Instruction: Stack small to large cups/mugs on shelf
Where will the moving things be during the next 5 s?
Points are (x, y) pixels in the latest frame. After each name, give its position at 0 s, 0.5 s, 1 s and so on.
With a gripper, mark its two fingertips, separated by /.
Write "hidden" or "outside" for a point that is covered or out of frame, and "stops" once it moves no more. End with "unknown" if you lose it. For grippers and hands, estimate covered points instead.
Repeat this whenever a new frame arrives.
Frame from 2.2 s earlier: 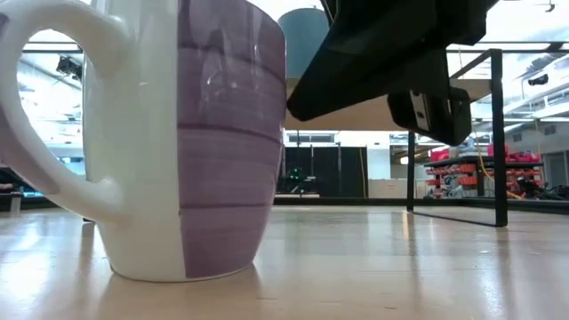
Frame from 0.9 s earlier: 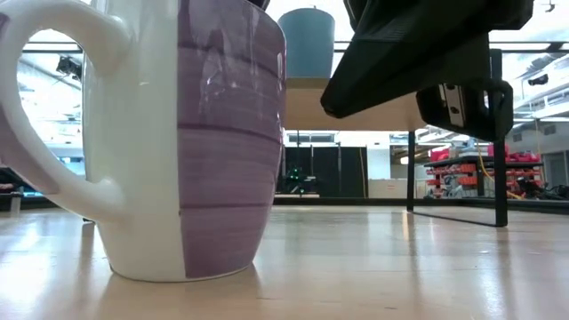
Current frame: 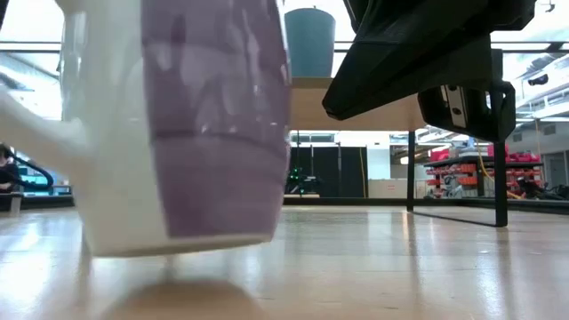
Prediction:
purple and white mug: (162, 91) (171, 43) (241, 7) (229, 20) (216, 32) (209, 42) (209, 45) (209, 46) (211, 44) stops
left gripper: outside outside outside outside outside (212, 30)/(204, 33) (215, 35)/(206, 37) (215, 35)/(206, 37) (218, 30)/(203, 32) (224, 20)/(194, 23) outside
right gripper: (325, 106)/(336, 116) (391, 28)/(400, 36) outside outside outside outside outside outside outside outside outside

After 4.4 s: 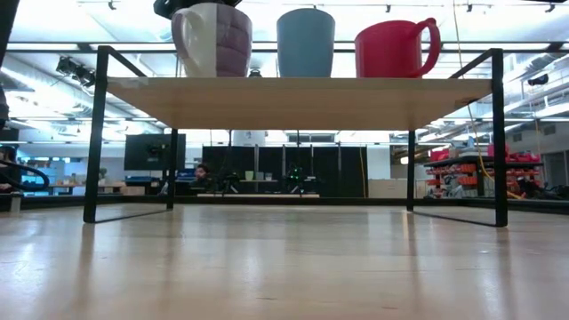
left gripper: (224, 20)/(194, 23) outside outside outside outside outside outside outside (165, 1)/(162, 1) (180, 12)/(176, 12) (194, 23)/(189, 24)

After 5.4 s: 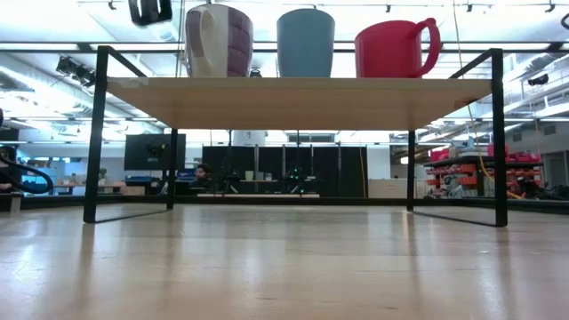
left gripper: outside outside outside outside outside outside outside outside (115, 1)/(112, 4) (116, 6)/(108, 1) (116, 44)/(114, 45)

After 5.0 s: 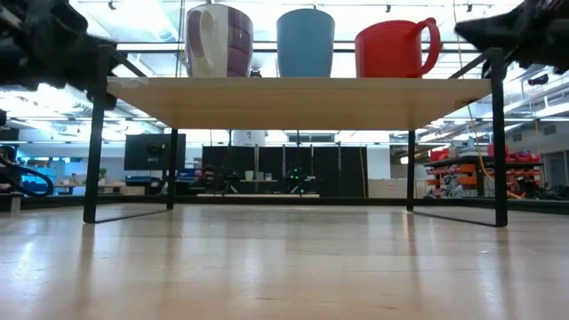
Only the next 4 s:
left gripper: (116, 44)/(114, 45) (133, 67)/(131, 66) (134, 65)/(132, 64) stops
right gripper: (455, 27)/(457, 30) (441, 73)/(444, 76) stops

